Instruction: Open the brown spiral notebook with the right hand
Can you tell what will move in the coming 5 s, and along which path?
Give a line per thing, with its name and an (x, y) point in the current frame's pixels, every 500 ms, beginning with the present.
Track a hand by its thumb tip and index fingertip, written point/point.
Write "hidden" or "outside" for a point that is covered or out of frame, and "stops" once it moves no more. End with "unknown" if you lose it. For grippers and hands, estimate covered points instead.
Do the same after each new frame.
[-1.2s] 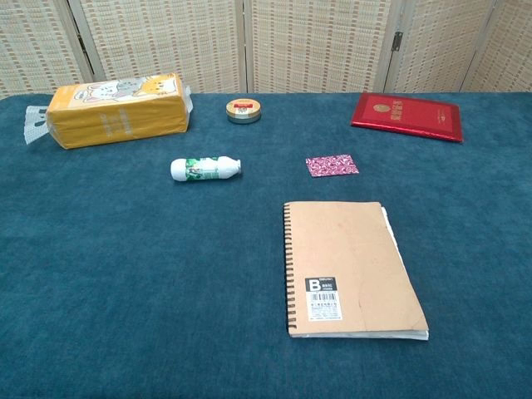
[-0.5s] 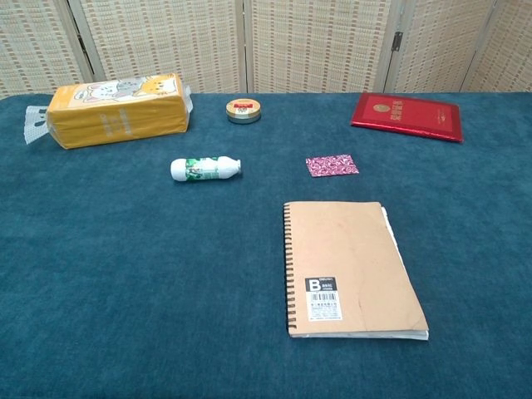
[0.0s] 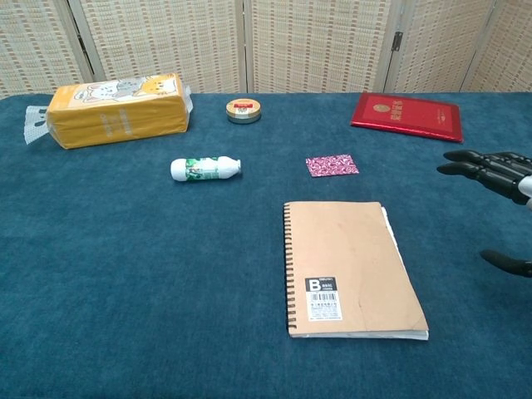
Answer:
brown spiral notebook: (350, 270) (350, 270) (350, 270) (350, 270) (350, 270) (350, 267) (349, 263) (343, 257) (316, 261) (290, 263) (288, 266)
five-fingered robot hand: (481, 254)/(437, 169) (442, 268)/(402, 180) (421, 272)/(384, 187) (408, 272)/(373, 189) (400, 268)/(368, 190) (391, 265)/(357, 182) (359, 247)/(322, 167) (315, 225)/(275, 146) (254, 231)/(215, 152) (213, 238)/(175, 159) (207, 246)/(168, 169)

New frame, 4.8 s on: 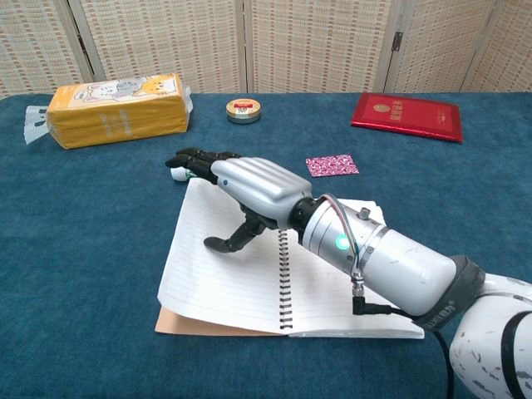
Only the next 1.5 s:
five-fingered robot hand: (205, 242)/(165, 164) (210, 249)/(170, 172) (253, 217)/(212, 135) (313, 170)/(270, 78)

